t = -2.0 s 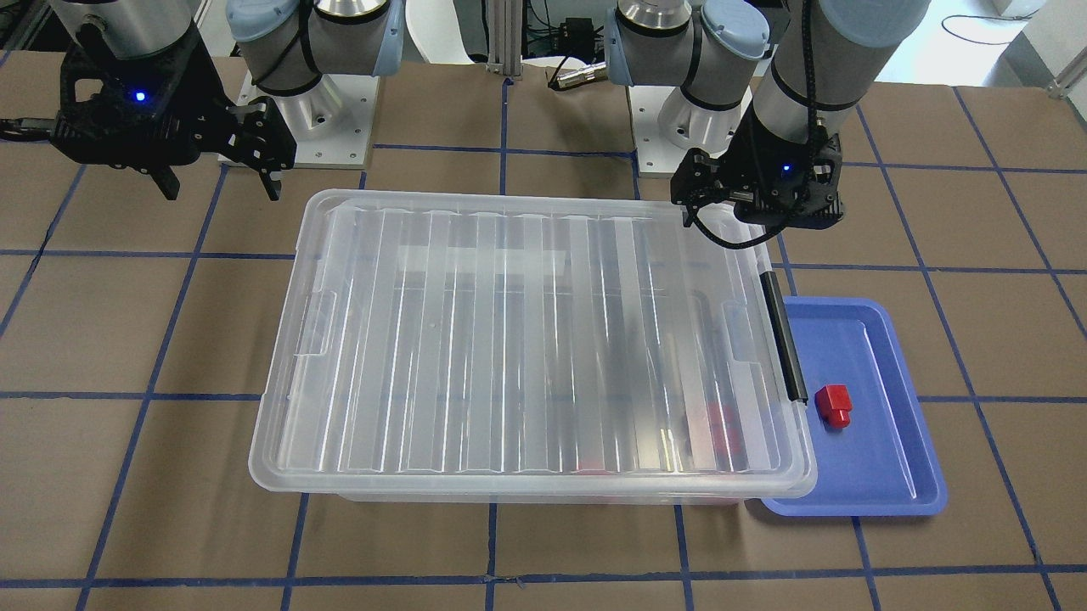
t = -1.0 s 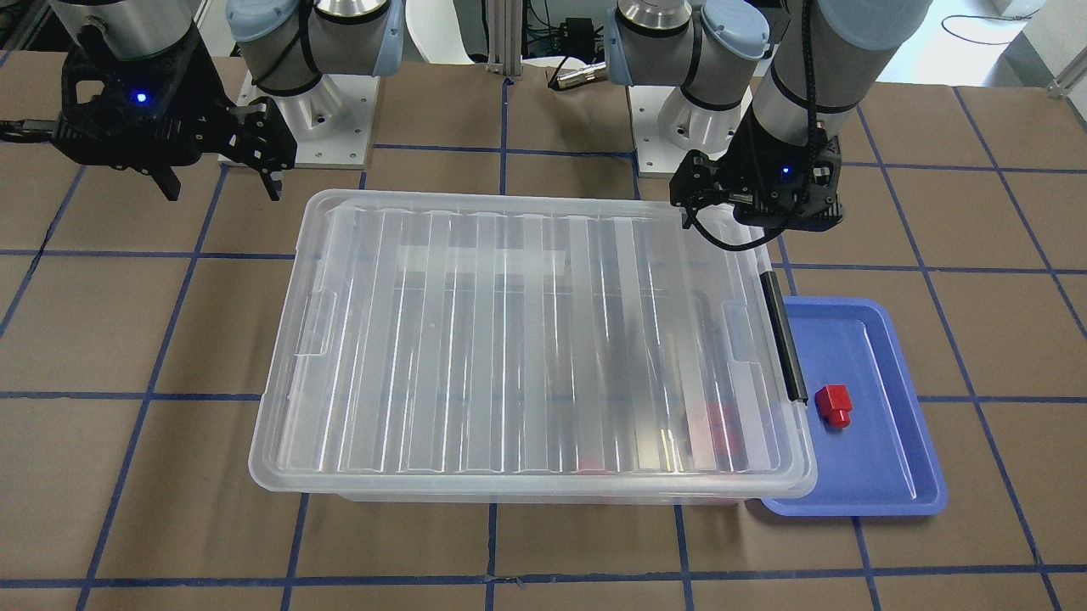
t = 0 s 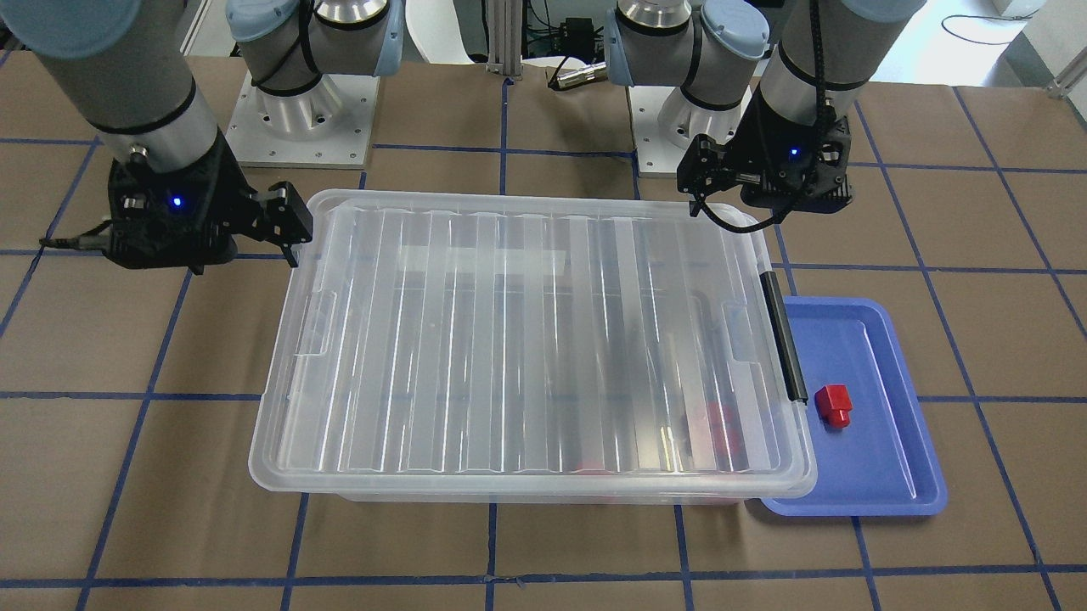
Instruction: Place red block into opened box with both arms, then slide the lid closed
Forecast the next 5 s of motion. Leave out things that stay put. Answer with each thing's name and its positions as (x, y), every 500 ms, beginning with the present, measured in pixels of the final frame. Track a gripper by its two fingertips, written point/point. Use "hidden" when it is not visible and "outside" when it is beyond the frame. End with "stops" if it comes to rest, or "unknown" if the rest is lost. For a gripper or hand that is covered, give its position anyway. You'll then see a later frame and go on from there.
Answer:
clear plastic lid: (533, 341) (533, 341) (524, 341) (496, 342) (467, 343) (432, 342) (395, 340) (363, 339) (340, 335) stops
red block: (834, 404) (834, 404) (834, 404) (834, 404) (834, 404) (834, 404) (834, 404) (834, 404) (834, 404) (855, 399) (887, 392)
robot's left gripper: (771, 219)/(695, 213) (770, 218)/(695, 211) (772, 216)/(697, 210) (810, 217)/(736, 213) (897, 238)/(826, 235) (941, 289)/(872, 284) (939, 338)/(872, 333) (905, 376)/(845, 372) (876, 394)/(820, 391) (857, 399)/(816, 396) (859, 406)/(838, 404)
robot's right gripper: (292, 260)/(205, 265) (307, 321)/(228, 327) (301, 341)/(222, 346) (286, 349)/(208, 354) (239, 351)/(158, 358) (196, 349)/(113, 358) (160, 347)/(76, 357) (127, 340)/(41, 351) (101, 332)/(14, 344) (97, 328)/(10, 340) (87, 285)/outside

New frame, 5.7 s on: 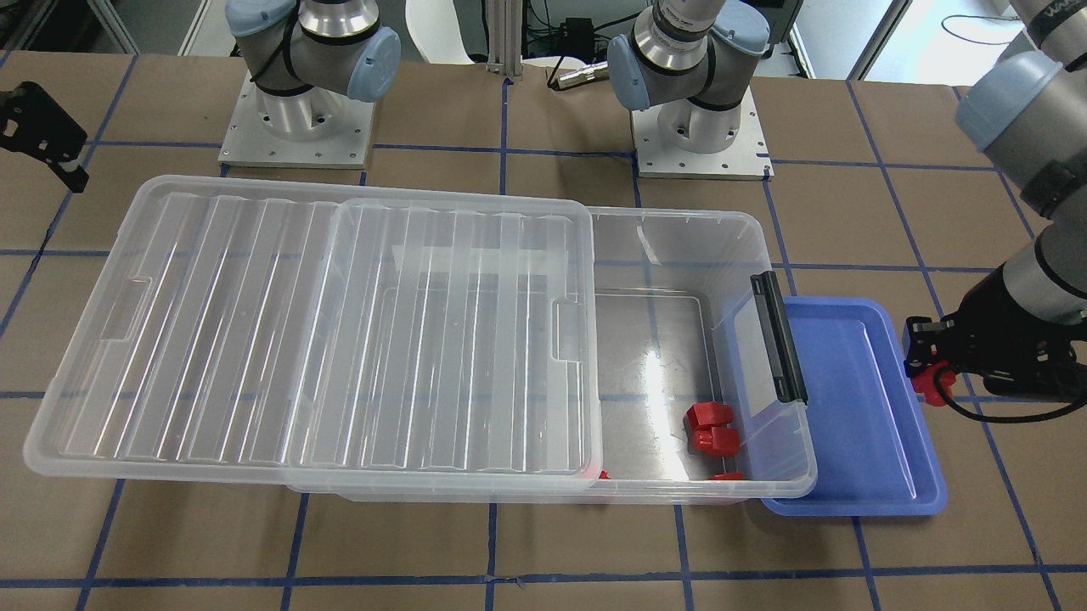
red block: (932, 382) (844, 369) (756, 356) (684, 350) (675, 365) (665, 381) (661, 385) stops
robot's left gripper: (934, 375)/(906, 373) (863, 339)/(833, 335) (741, 325)/(715, 322) (689, 344)/(665, 341) (677, 362)/(654, 359) (671, 376)/(650, 373) (681, 379)/(640, 374) (702, 378)/(641, 371) (732, 348)/(663, 339) (769, 261)/(689, 252) (776, 222)/(696, 212)
robot's right gripper: (78, 187)/outside (190, 223)/(99, 217) (248, 249)/(157, 241) (248, 249)/(156, 242) (239, 249)/(145, 241) (239, 249)/(145, 241) (238, 249)/(144, 241) (236, 249)/(142, 240) (211, 246)/(114, 238) (92, 222)/outside outside

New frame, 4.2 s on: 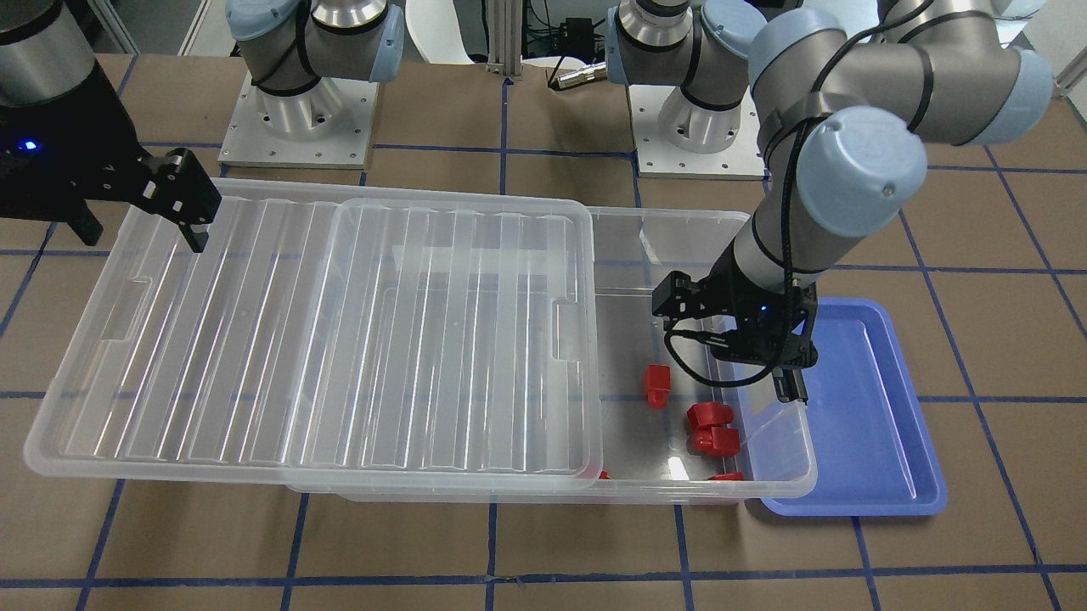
clear plastic lid: (331, 334) (331, 334) (331, 334) (337, 335) (366, 338) (402, 340) (457, 340) (511, 341) (517, 341) (522, 341) (528, 341)
robot's left gripper: (750, 316)/(676, 308) (773, 239)/(693, 229) (776, 218)/(697, 208) stops
robot's right gripper: (180, 241)/(81, 234) (31, 212)/outside (13, 232)/outside (73, 277)/outside (101, 289)/(30, 288) (161, 300)/(89, 300) (220, 313)/(147, 312) (260, 315)/(186, 316) (263, 324)/(186, 328) (230, 260)/(141, 263) (249, 186)/(158, 183)

